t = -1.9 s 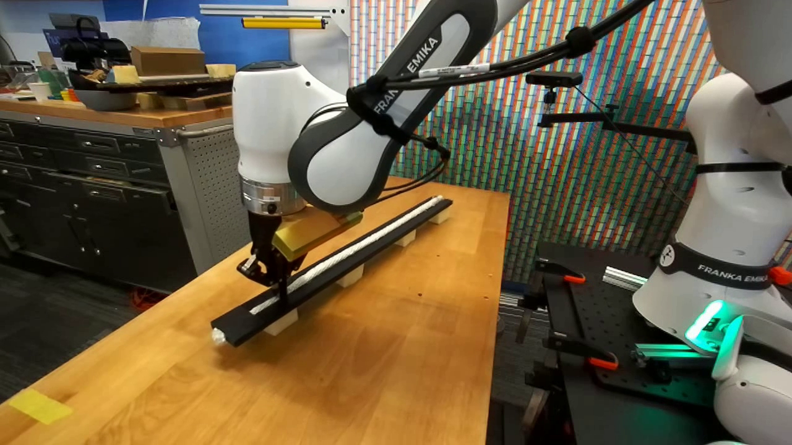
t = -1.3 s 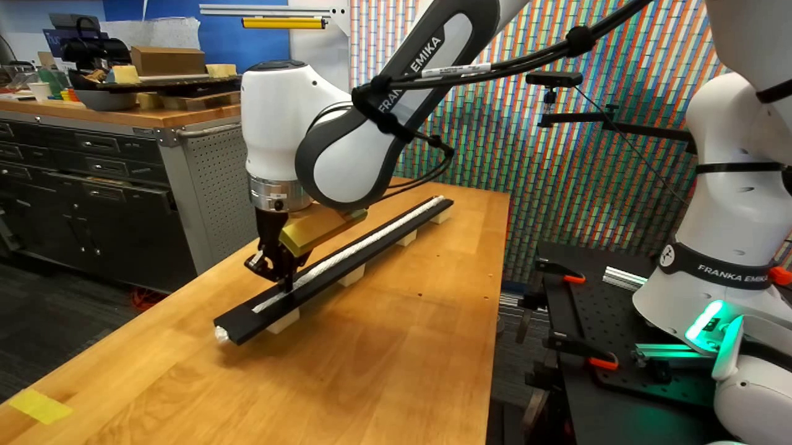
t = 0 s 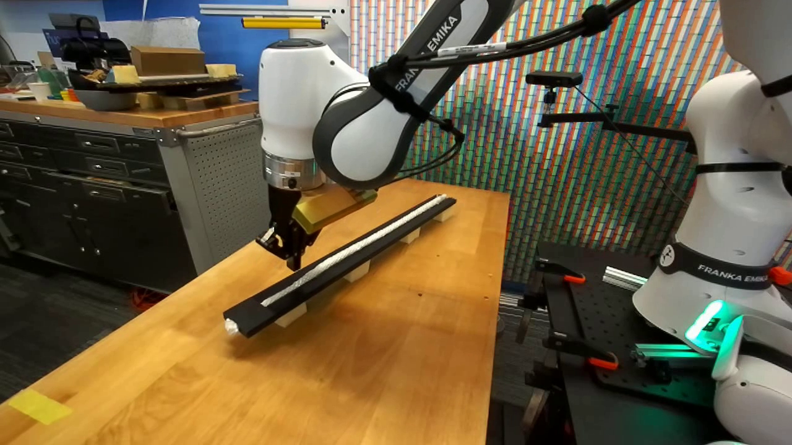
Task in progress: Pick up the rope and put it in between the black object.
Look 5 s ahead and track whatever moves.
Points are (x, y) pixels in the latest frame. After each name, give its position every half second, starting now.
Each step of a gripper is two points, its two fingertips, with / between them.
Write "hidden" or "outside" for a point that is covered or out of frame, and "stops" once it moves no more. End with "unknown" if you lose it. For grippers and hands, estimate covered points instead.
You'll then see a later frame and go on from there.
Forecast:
gripper: (294, 268)/(294, 268) (301, 275)/(301, 275) (307, 279)/(307, 279) (310, 281)/(310, 281) (310, 278)/(310, 279) (315, 272)/(315, 272) (320, 269)/(319, 269) (329, 263)/(329, 263) (338, 256)/(338, 256) (343, 252)/(343, 253) (347, 249)/(347, 249)

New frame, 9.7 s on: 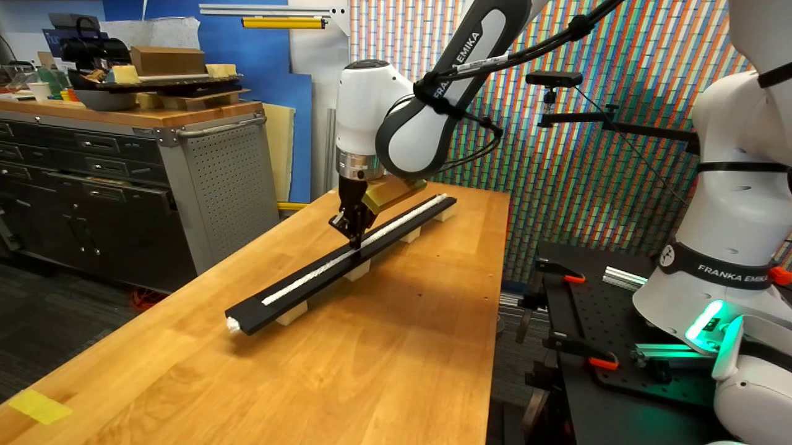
gripper: (355, 247)/(355, 247) (361, 244)/(361, 244) (363, 242)/(363, 242) (366, 240)/(365, 240) (368, 239)/(368, 239) (372, 236)/(372, 236) (371, 229)/(371, 230) (364, 227)/(363, 227) (376, 235)/(376, 235) stops

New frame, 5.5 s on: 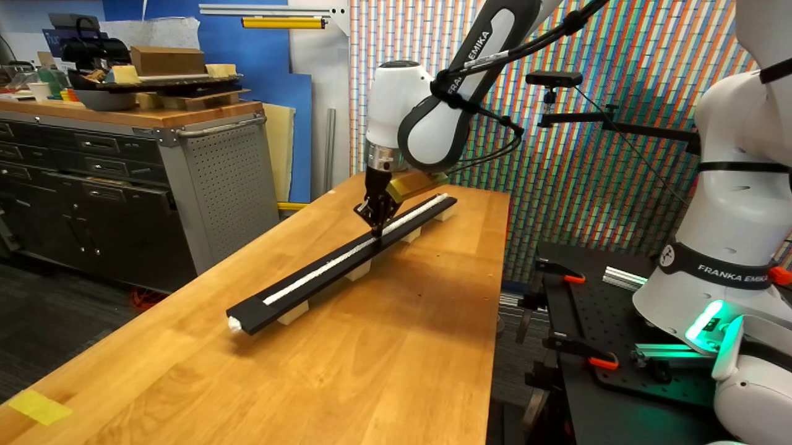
gripper: (376, 236)/(376, 236) (377, 237)/(377, 237) (378, 236)/(378, 236) (381, 233)/(381, 234) (383, 232)/(383, 232) (385, 231)/(385, 231) (388, 230)/(388, 230) (391, 228)/(391, 228) (396, 225)/(395, 226) (401, 223)/(400, 223) (404, 222)/(404, 222)

